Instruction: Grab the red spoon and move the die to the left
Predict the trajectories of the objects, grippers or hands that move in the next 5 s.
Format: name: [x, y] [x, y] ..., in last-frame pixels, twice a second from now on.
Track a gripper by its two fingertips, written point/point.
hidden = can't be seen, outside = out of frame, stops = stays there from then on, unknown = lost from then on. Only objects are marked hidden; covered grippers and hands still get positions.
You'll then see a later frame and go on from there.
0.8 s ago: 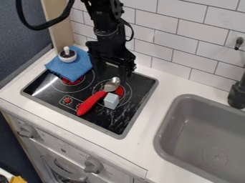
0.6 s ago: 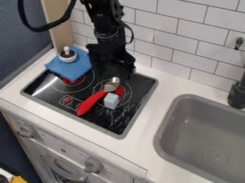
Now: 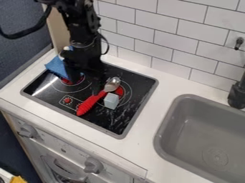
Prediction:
red-handled spoon: [98, 96] [98, 96] [98, 96] [98, 96] [92, 95] [92, 92] [104, 97] [109, 116] [107, 126] [98, 115] [91, 99]
light blue die: [111, 101] [111, 101] [111, 101] [112, 100] [112, 100] [112, 100] [112, 100] hidden [112, 100] [102, 92] hidden
black robot gripper: [73, 84]/[95, 95] [67, 95]/[89, 108] [70, 99]/[91, 113] [83, 101]/[95, 109] [79, 99]/[89, 106] [78, 98]/[89, 105] [87, 104]/[99, 112] [92, 122]/[104, 130] [91, 132]/[103, 139] [82, 122]/[95, 128] [76, 105]/[89, 111]

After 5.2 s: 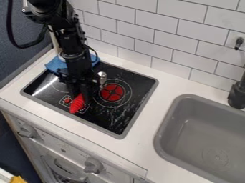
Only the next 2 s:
red-handled spoon: [88, 92] [79, 91] [72, 87] [84, 92] [96, 96]
black robot gripper: [74, 98]/[87, 103] [66, 98]/[79, 102] [59, 94]/[72, 97] [72, 98]/[84, 102] [84, 101]/[96, 107]

